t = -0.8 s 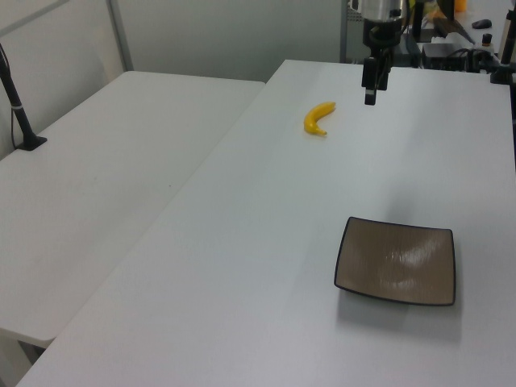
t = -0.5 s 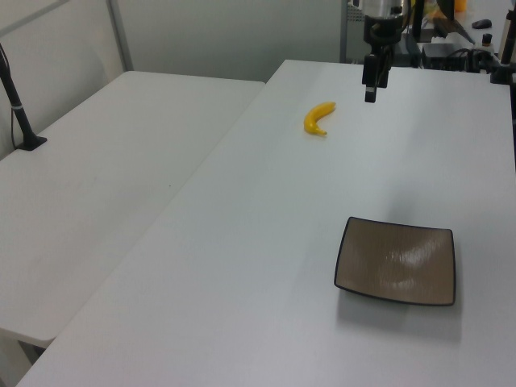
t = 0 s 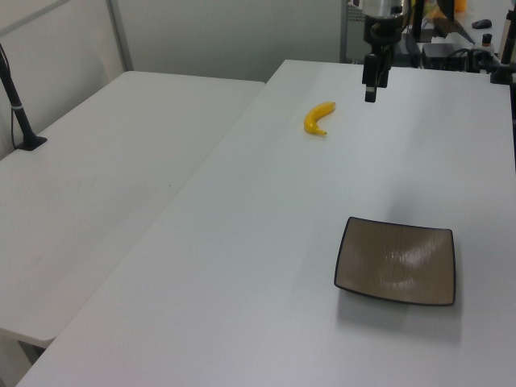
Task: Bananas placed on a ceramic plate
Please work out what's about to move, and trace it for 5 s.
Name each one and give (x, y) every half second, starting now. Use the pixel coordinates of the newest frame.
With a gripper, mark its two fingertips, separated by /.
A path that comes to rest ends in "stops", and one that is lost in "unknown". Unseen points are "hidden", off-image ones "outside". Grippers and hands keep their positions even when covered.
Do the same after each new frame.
yellow banana: (316, 118) (316, 118) (316, 118) (316, 118) (316, 118) (316, 118) (316, 118) (316, 118) (322, 118) (324, 117) (322, 106)
gripper: (382, 88)/(370, 102) (381, 89)/(370, 103) (383, 87)/(371, 100) (375, 75)/(358, 86) (361, 82)/(336, 87) (350, 81)/(323, 79) (336, 96)/(310, 89) (333, 111)/(307, 104) (322, 115)/(309, 112) (319, 114)/(310, 111) (314, 100)/(305, 98)

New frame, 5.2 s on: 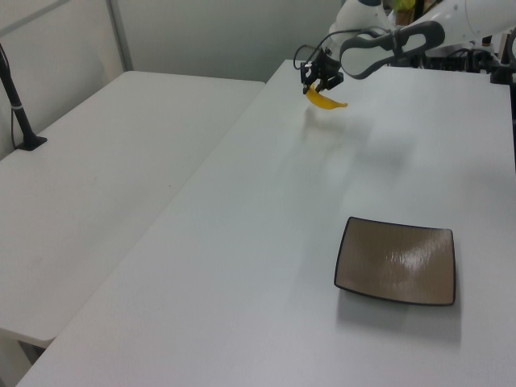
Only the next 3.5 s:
yellow banana: (322, 99) (324, 102) (321, 118) (341, 146) (364, 169) (389, 216) (396, 254) (397, 265)
gripper: (315, 94)/(306, 92) (314, 103)/(304, 102) (309, 121)/(300, 123) (326, 145)/(317, 150) (354, 177)/(347, 185) (380, 215)/(375, 226) (383, 199)/(373, 230) (379, 135)/(379, 162)

